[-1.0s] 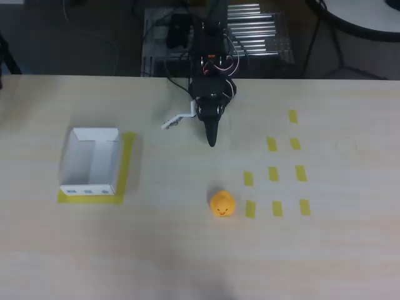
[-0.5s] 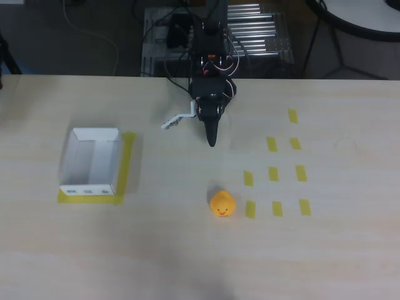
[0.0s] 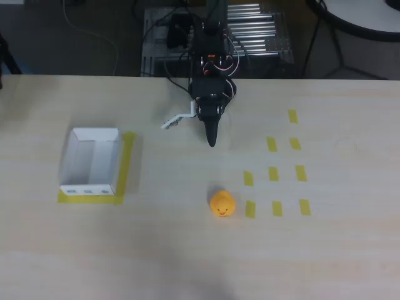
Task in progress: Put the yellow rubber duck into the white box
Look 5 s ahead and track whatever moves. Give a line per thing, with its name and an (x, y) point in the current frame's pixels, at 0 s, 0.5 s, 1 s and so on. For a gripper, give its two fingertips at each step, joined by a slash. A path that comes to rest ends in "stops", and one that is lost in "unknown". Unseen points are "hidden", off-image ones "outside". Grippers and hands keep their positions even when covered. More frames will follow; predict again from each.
yellow rubber duck: (223, 204) (223, 204) (223, 204) (223, 204) (223, 204) (223, 204) (223, 204) (223, 204) (223, 204) (204, 182) (174, 145)
gripper: (212, 147)/(212, 147) (212, 147)/(212, 147) (212, 147)/(212, 147) (212, 147)/(212, 147) (209, 143)/(209, 143) (207, 146)/(215, 163) (209, 168)/(229, 198) (209, 186)/(239, 211) (209, 194)/(241, 213) (209, 204)/(219, 211) (200, 188)/(205, 193)

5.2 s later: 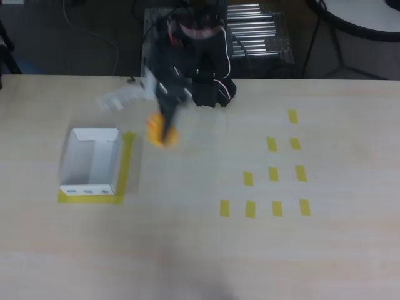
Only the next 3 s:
yellow rubber duck: (162, 131) (93, 114) (90, 151) (87, 159) (88, 158) stops
gripper: (160, 143)/(161, 146) (87, 127)/(83, 129) (92, 154)/(87, 160) (93, 153)/(84, 172) (148, 125)/(148, 124) (212, 152)/(212, 152) (211, 152)/(211, 152)

